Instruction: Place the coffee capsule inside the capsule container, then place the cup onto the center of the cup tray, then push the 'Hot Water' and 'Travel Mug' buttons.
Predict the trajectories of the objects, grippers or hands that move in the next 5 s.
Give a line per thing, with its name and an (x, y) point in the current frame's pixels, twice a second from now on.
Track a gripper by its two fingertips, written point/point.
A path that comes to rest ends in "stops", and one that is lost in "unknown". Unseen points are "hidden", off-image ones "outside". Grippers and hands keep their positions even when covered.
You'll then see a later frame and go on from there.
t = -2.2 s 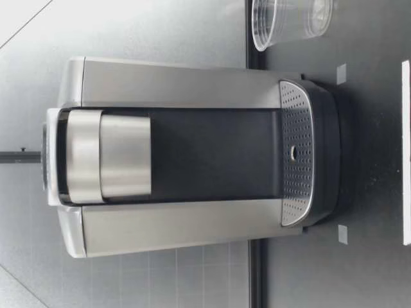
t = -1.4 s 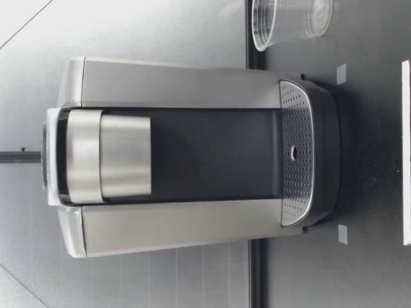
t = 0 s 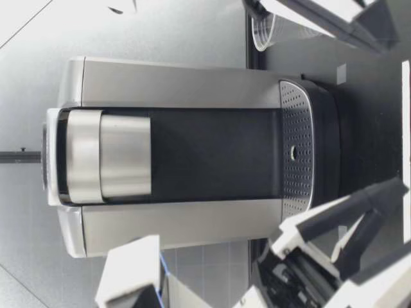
silver coffee machine lid with handle: (73, 157) (73, 157) (73, 157) (73, 157) (73, 157) (73, 157) (73, 157) (73, 157) (72, 157) (56, 157) (38, 157)
left gripper: (406, 184)/(410, 221) (409, 148)/(410, 187) (410, 120)/(410, 161) (410, 107)/(410, 148) (401, 106)/(408, 141) (375, 114)/(401, 137) (359, 120)/(396, 136) (350, 119)/(386, 136) stops
right gripper: (380, 51)/(396, 44) (399, 60)/(405, 48) (410, 69)/(410, 54) (410, 77)/(410, 62) (353, 86)/(352, 75) (209, 101)/(205, 98) (116, 119)/(111, 120) (97, 140)/(91, 142) (76, 145)/(70, 147) (24, 143)/(22, 144) (0, 141)/(0, 142)

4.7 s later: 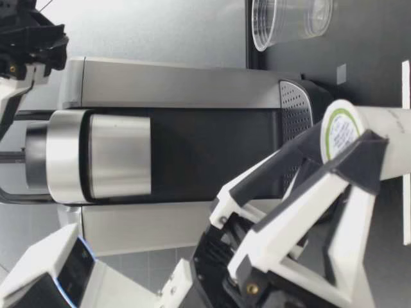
white coffee capsule: (371, 141) (371, 141) (319, 134) (145, 129) (24, 133) (5, 145) (30, 161) (49, 160) (60, 158) (72, 155) (72, 155)
silver coffee machine lid with handle: (49, 157) (31, 157) (22, 157) stops
left gripper: (347, 119)/(384, 135) (347, 119)/(384, 135) (288, 117)/(314, 128) (104, 122)/(121, 128) (12, 130)/(15, 135) (3, 142)/(6, 145) (19, 152)/(36, 153) (23, 154)/(56, 153) (19, 154)/(54, 148) (14, 153)/(52, 143) (98, 160)/(127, 162)
right gripper: (0, 142)/(0, 142) (0, 141)/(0, 141) (3, 141)/(0, 141) (1, 108)/(0, 108) outside outside outside outside outside outside outside

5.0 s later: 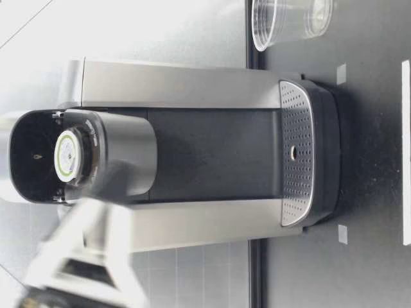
silver coffee machine lid with handle: (21, 157) (21, 157) (21, 157) (38, 157) (55, 157) (72, 157) stops
left gripper: (98, 160)/(127, 162) (252, 196)/(271, 224) (259, 201)/(281, 232) (257, 201)/(279, 230) (254, 200)/(277, 229) (254, 199)/(277, 228) (247, 207)/(269, 235) (243, 205)/(266, 232) (245, 208)/(271, 234) (250, 211)/(277, 238) (252, 213)/(280, 240)
right gripper: outside (23, 89)/(18, 90) (28, 130)/(22, 131) (23, 135)/(17, 136) (18, 140)/(12, 141) (37, 128)/(31, 129) (96, 40)/(91, 41) outside outside outside outside

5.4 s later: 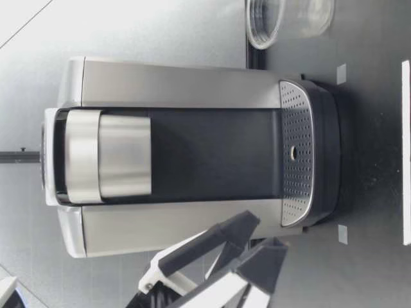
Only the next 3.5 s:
clear plastic cup: (288, 13) (249, 53) (241, 113) (248, 146) (255, 148) (259, 148) stops
left gripper: (254, 214)/(283, 242) (265, 225)/(295, 255) (274, 237)/(307, 269) (278, 242)/(312, 275) (277, 243)/(311, 276) (267, 238)/(298, 267) (252, 229)/(279, 252) (240, 222)/(263, 240)
right gripper: outside (222, 35)/(216, 37) (227, 76)/(222, 79) (232, 111)/(225, 115) (234, 114)/(224, 118) (222, 102)/(210, 106) (201, 79)/(189, 83) (184, 60)/(172, 65)

